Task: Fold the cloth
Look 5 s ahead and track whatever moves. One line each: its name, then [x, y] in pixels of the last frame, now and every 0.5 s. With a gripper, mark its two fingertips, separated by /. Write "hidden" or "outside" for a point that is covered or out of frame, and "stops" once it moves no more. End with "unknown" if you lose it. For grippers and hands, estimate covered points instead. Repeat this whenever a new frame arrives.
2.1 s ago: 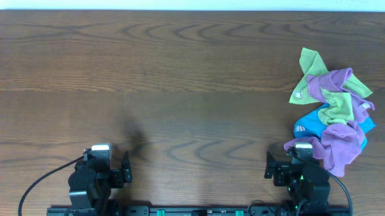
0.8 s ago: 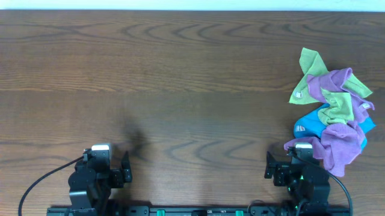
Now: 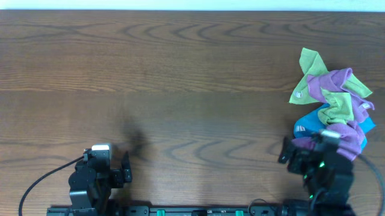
green cloth: [337, 107] [337, 107] [337, 107] [337, 107] [337, 107] [337, 106] [338, 105] [338, 104] [332, 99] [309, 93] [260, 90]
robot's right gripper: [285, 138]/[318, 145] [320, 105]/[357, 121] [337, 99]/[371, 117] [341, 92]/[375, 109] [325, 100]/[354, 114] [328, 103]/[353, 114] [335, 103]/[353, 111] [345, 106]/[345, 106] [356, 96]/[356, 96] [323, 66]/[323, 66] [272, 68]/[272, 68]

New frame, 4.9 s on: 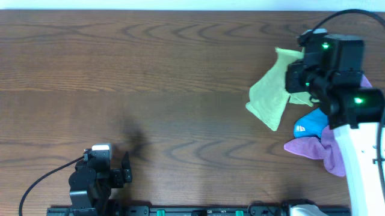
green cloth: [277, 88] [212, 95] [203, 103] [218, 107] [225, 108] [227, 108] [227, 108] [227, 108] [227, 108] [227, 106] [227, 104]
robot's right gripper: [293, 65]/[293, 65] [201, 79]/[201, 79] [192, 82]/[192, 82] [242, 81]/[273, 77] [192, 107]/[211, 97] [190, 114]/[206, 107] [194, 112]/[207, 105] [196, 111]/[206, 106] [199, 110]/[202, 108] [204, 103]/[204, 103] [223, 107]/[223, 107]

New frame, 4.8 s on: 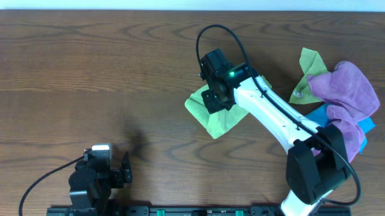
green cloth: [226, 105] [227, 103] [233, 116] [235, 118] [235, 118] [235, 118] [235, 118] [235, 118] [238, 117] [215, 115] [200, 121]
robot's left gripper: [96, 154]/[127, 153] [96, 154]/[127, 153] [93, 142]/[125, 142] [97, 143]/[125, 138] [119, 135]/[142, 132] [165, 124]/[186, 120] [180, 118]/[197, 109] [193, 124]/[209, 115] [210, 118]/[210, 117] [189, 100]/[189, 100] [171, 130]/[172, 130]
robot's right gripper: [215, 104]/[215, 104] [234, 110]/[234, 110] [258, 152]/[258, 152] [262, 148]/[272, 152] [260, 139]/[279, 146] [255, 137]/[273, 143] [252, 138]/[271, 143] [252, 137]/[270, 142] [252, 137]/[270, 142] [244, 128]/[261, 132] [228, 117]/[243, 119]

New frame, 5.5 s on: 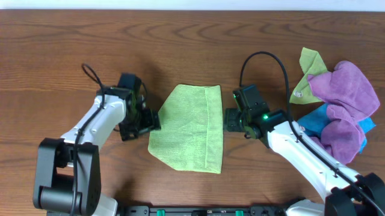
green cloth: [189, 130] [189, 130] [191, 129] [195, 128] [198, 126] stops
robot's left gripper: [139, 136]/[161, 129] [140, 131]/[162, 123] [151, 146]/[170, 137] [173, 143]/[173, 142] [174, 124]/[184, 116] [188, 110]/[200, 102] [169, 135]/[184, 128] [178, 137]/[191, 132] [181, 138]/[193, 133] [185, 138]/[192, 136] [181, 142]/[186, 141]

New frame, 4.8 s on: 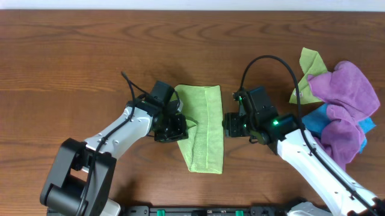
green cloth: [199, 126] [199, 126] [199, 126] [199, 126] [199, 126] [199, 126] [194, 130] [188, 134] [185, 136] stops
robot's left gripper: [187, 137]/[189, 137] [178, 139]/[187, 137] [181, 134]/[190, 133] [186, 136]/[193, 134] [188, 136]/[194, 135] [190, 137]/[191, 137] [168, 151]/[168, 150] [140, 163]/[156, 162] [138, 161]/[157, 160] [129, 153]/[145, 147] [133, 152]/[149, 144]
robot's right gripper: [223, 124]/[240, 123] [223, 124]/[240, 123] [223, 124]/[240, 123] [223, 124]/[240, 123] [223, 124]/[240, 123] [223, 124]/[240, 123] [224, 133]/[241, 132] [220, 141]/[239, 137] [205, 166]/[222, 157] [199, 181]/[215, 169] [199, 174]/[214, 164]

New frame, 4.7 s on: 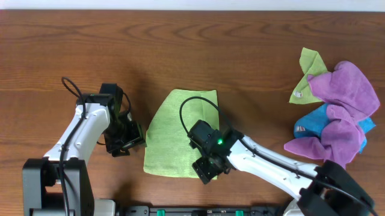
green cloth: [185, 136] [185, 136] [185, 136] [193, 142] [193, 142] [193, 142] [200, 147] stops
robot's left gripper: [131, 153]/[146, 146] [134, 151]/[149, 144] [137, 149]/[152, 141] [140, 147]/[154, 139] [140, 146]/[154, 138] [140, 146]/[154, 138] [141, 146]/[155, 138] [141, 148]/[156, 140] [148, 158]/[162, 148] [155, 175]/[168, 165] [159, 175]/[169, 164]
robot's right gripper: [200, 177]/[216, 166] [201, 172]/[212, 164] [211, 163]/[211, 163] [233, 167]/[237, 167] [230, 166]/[250, 167] [217, 168]/[232, 165] [243, 172]/[243, 172] [239, 169]/[261, 171] [224, 167]/[247, 170] [222, 167]/[244, 170] [221, 167]/[243, 170]

